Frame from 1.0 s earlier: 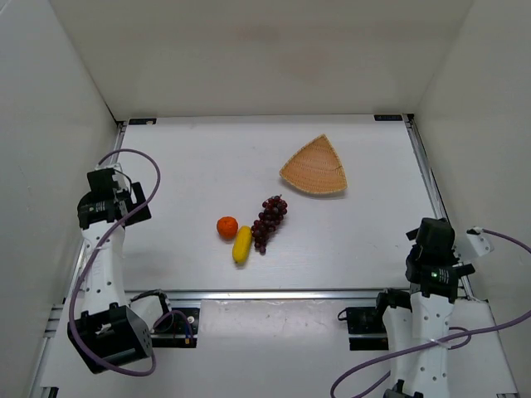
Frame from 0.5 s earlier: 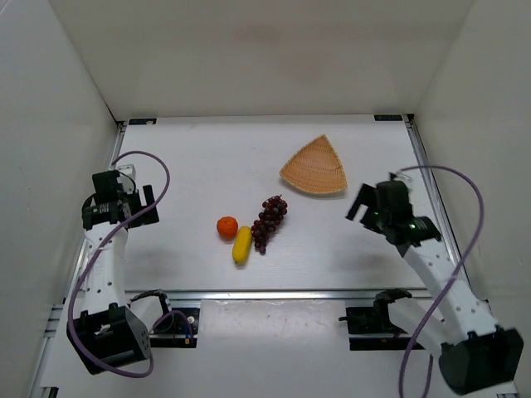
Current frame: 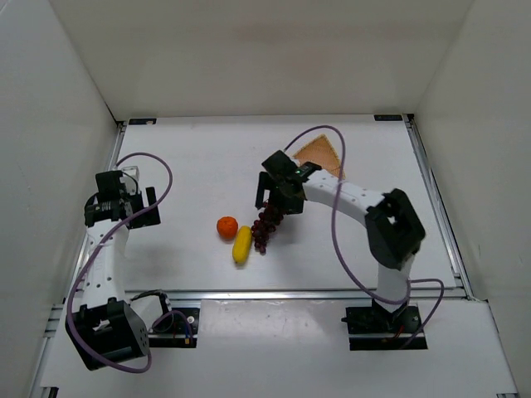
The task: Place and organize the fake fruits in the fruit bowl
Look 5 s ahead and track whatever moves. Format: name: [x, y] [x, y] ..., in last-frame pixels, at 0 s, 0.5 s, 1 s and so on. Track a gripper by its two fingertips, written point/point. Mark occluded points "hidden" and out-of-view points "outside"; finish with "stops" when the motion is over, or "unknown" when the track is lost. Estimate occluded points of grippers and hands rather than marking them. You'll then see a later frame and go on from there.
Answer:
dark purple grape bunch: [269, 222] [271, 220] [302, 176] [317, 166] [319, 169] stops
round orange fruit: [227, 226] [227, 226] [227, 226] [227, 226] [227, 226] [227, 226] [265, 173] hidden [306, 158] stops
robot's left gripper: [126, 224]/[155, 219] [127, 225]/[156, 220] [142, 220]/[170, 223] [180, 196]/[205, 207] [216, 213]/[235, 228] [220, 223]/[234, 234] [254, 164]/[268, 178] [293, 153]/[305, 168] [288, 153]/[305, 171] [221, 124]/[247, 138] [142, 171]/[172, 175]
robot's right gripper: [260, 207]/[287, 212] [263, 221]/[279, 224] [279, 187]/[291, 188] [316, 156]/[332, 161] [316, 153]/[342, 161] [328, 156]/[355, 165] [342, 174]/[368, 188] [366, 176]/[390, 194] [366, 178]/[391, 194] [283, 210]/[310, 206] [231, 242]/[256, 235]

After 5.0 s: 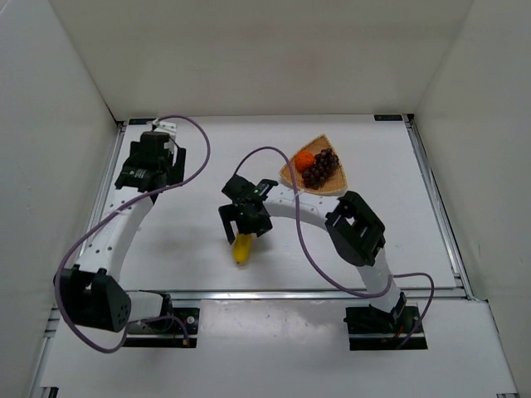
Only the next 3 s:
oblong yellow fruit: [241, 245] [258, 243] [317, 184] [331, 176] stops
robot's left gripper: [142, 171]/[172, 175] [137, 180]/[168, 180] [136, 181]/[166, 182] [138, 180]/[168, 181] [137, 179]/[167, 180] [122, 185]/[152, 183] [115, 196]/[146, 191]
robot's right gripper: [231, 242]/[256, 235] [249, 249]/[263, 245] [332, 181]/[344, 187] [324, 171]/[339, 180] [329, 166]/[352, 180] [408, 197]/[431, 219] [411, 230]/[432, 256]

